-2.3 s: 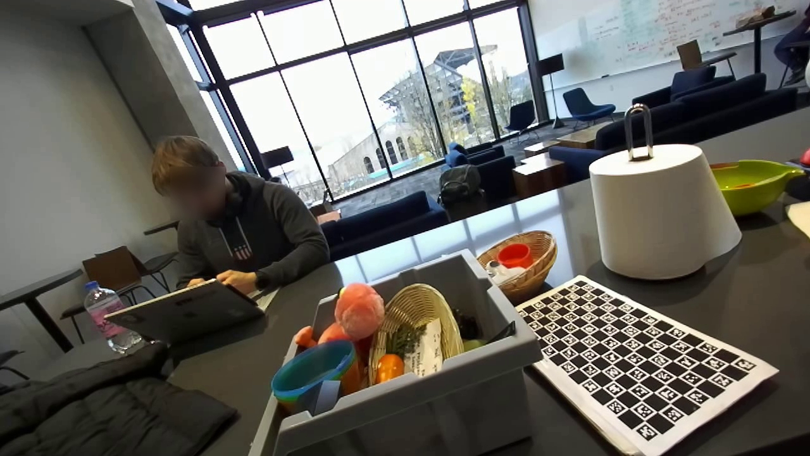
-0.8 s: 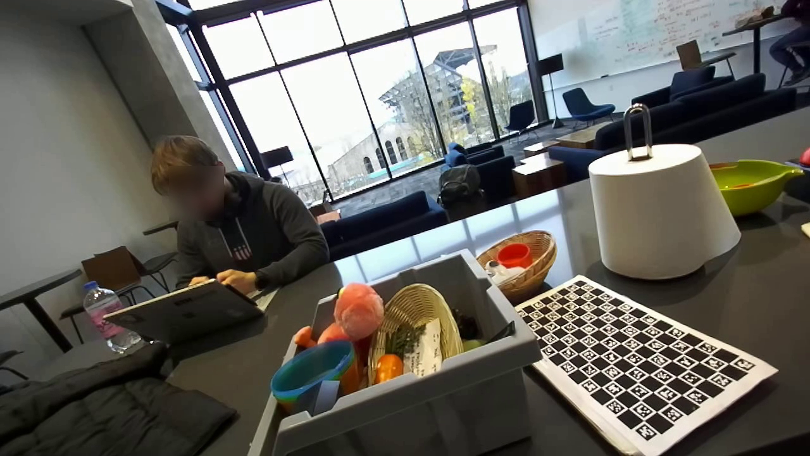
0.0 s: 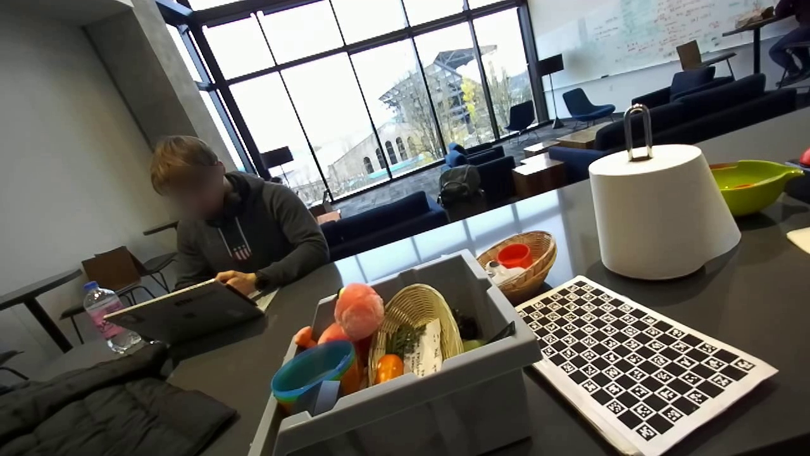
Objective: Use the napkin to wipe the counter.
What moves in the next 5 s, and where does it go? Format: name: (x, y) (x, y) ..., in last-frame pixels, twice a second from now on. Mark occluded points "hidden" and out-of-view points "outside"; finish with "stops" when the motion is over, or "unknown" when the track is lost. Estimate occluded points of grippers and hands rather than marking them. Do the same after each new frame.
white paper napkin: (802, 239) (804, 237) (804, 237) hidden hidden hidden hidden (799, 201) (796, 218) (800, 238) (803, 239)

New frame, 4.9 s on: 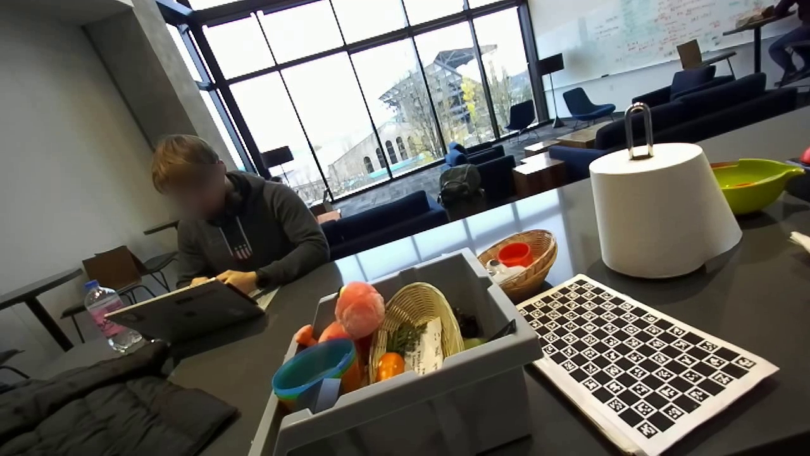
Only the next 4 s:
white paper napkin: (802, 241) (805, 234) hidden hidden hidden hidden (802, 232) (799, 236) (806, 219)

